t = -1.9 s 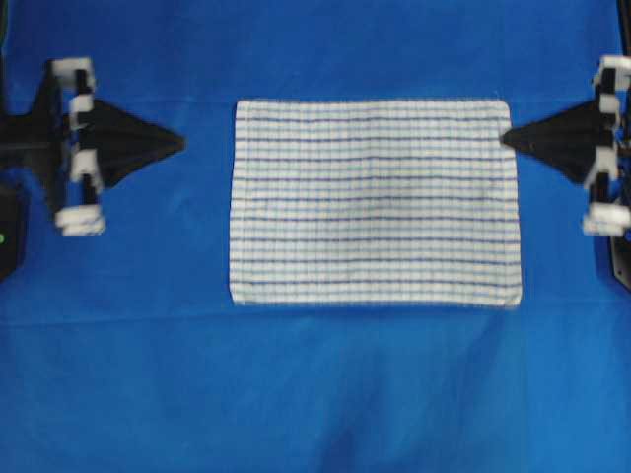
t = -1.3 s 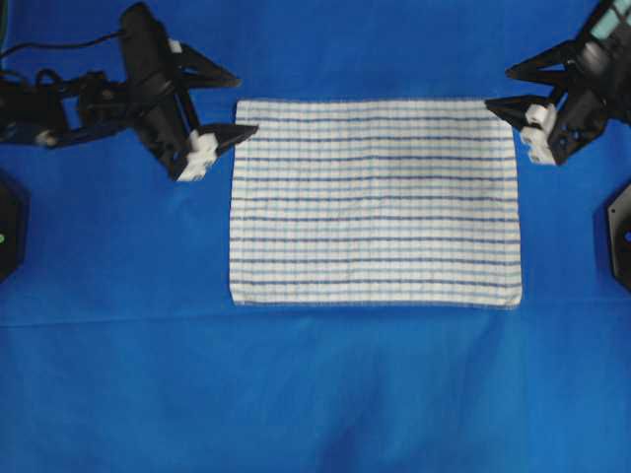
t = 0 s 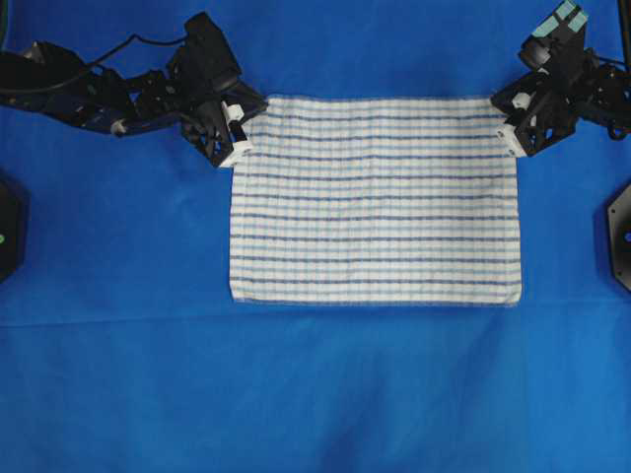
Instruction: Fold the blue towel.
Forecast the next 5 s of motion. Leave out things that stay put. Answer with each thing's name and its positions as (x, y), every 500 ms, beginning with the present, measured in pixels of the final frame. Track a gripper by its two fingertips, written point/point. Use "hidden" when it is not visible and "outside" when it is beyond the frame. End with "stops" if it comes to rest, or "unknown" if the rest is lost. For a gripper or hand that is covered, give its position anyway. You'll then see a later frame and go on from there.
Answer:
blue-striped white towel: (376, 202) (376, 200) (377, 194) (376, 215) (376, 245) (375, 248) stops
robot's left gripper: (263, 107)/(265, 111) (257, 102)/(259, 107) (258, 97)/(260, 101) (257, 152)/(258, 157) (252, 230)/(252, 235) (247, 250)/(247, 255) (243, 240)/(242, 274) (242, 199)/(244, 245) (237, 175)/(241, 221) (238, 181)/(244, 223) (237, 195)/(239, 212)
robot's right gripper: (496, 110)/(508, 97) (496, 97)/(509, 84) (501, 88)/(514, 74) (499, 152)/(509, 135) (510, 222)/(516, 203) (508, 250)/(512, 230) (504, 269)/(513, 228) (498, 235)/(516, 185) (500, 210)/(524, 162) (503, 220)/(527, 175) (508, 208)/(519, 187)

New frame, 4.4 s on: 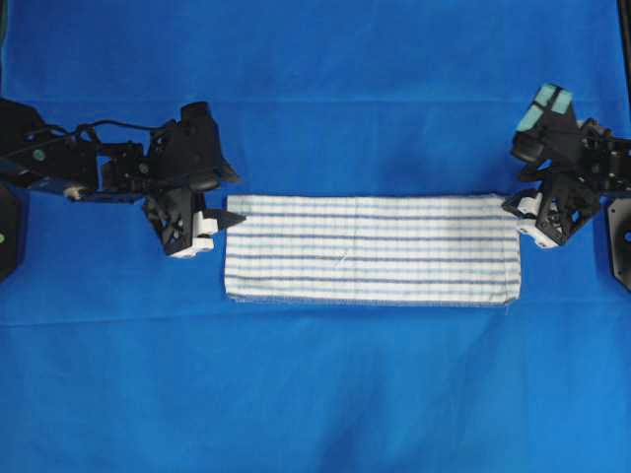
blue-striped white towel: (373, 249) (373, 249) (373, 244) (376, 217) (376, 189) (386, 184) (386, 186) (386, 188) (418, 193) (479, 195) (420, 200)
robot's left gripper: (238, 179)/(244, 222) (238, 188)/(242, 217) (236, 201)/(237, 207) (243, 191)/(244, 197) (227, 179)/(228, 186) (238, 212)/(238, 219) (299, 283)/(298, 291) (341, 327)/(340, 335) (422, 337)/(420, 346) (499, 340)/(498, 348) (401, 326)/(400, 334)
robot's right gripper: (502, 217)/(526, 172) (506, 215)/(524, 180) (510, 205)/(517, 190) (505, 186)/(513, 170) (530, 164)/(539, 146) (515, 151)/(524, 133) (468, 77)/(480, 61) (409, 32)/(421, 16) (431, 36)/(443, 21) (468, 44)/(481, 29) (386, 57)/(398, 42)

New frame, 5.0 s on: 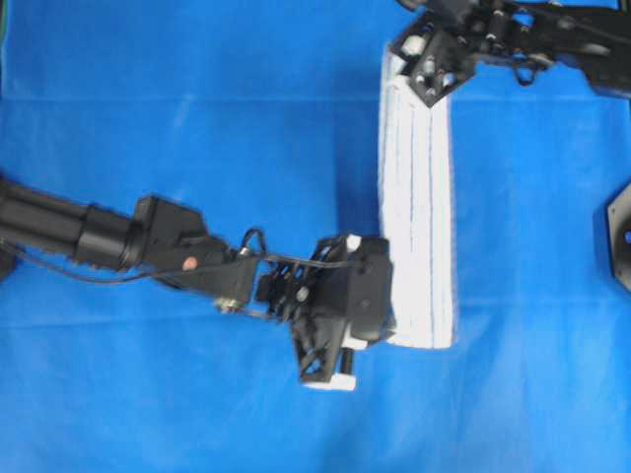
blue-striped white towel: (418, 200) (397, 197) (386, 202) (381, 204) (381, 204) (381, 204) (381, 204) (381, 204) (381, 203) (381, 201) (380, 194)
robot's left gripper: (399, 326)/(398, 334) (368, 328)/(367, 335) (355, 303)/(349, 354) (313, 242)/(306, 298) (240, 145)/(240, 206) (218, 124)/(221, 183) (276, 60)/(294, 123) (318, 45)/(343, 94) (333, 50)/(350, 81) (342, 70)/(344, 74) (347, 46)/(349, 51)
robot's right gripper: (385, 57)/(396, 42) (361, 58)/(372, 43) (356, 73)/(383, 35) (393, 99)/(422, 51) (468, 127)/(489, 67) (472, 151)/(487, 91) (452, 97)/(483, 45) (414, 85)/(447, 43) (411, 92)/(438, 59) (413, 89)/(424, 74) (418, 68)/(430, 54)

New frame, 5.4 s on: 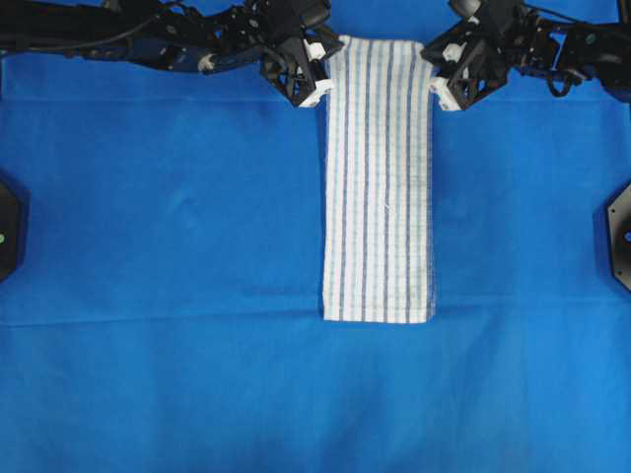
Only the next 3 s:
blue-striped white towel: (379, 181) (378, 200) (378, 235) (378, 250) stops
robot's left gripper: (344, 40)/(346, 45) (342, 86)/(344, 91) (337, 191)/(337, 197) (334, 259)/(333, 266) (334, 266)/(333, 272) (337, 268)/(330, 312) (299, 240)/(289, 303)
robot's right gripper: (421, 61)/(433, 46) (428, 116)/(438, 97) (435, 208)/(440, 187) (438, 260)/(441, 238) (436, 263)/(439, 242) (433, 293)/(440, 236) (449, 272)/(457, 212)

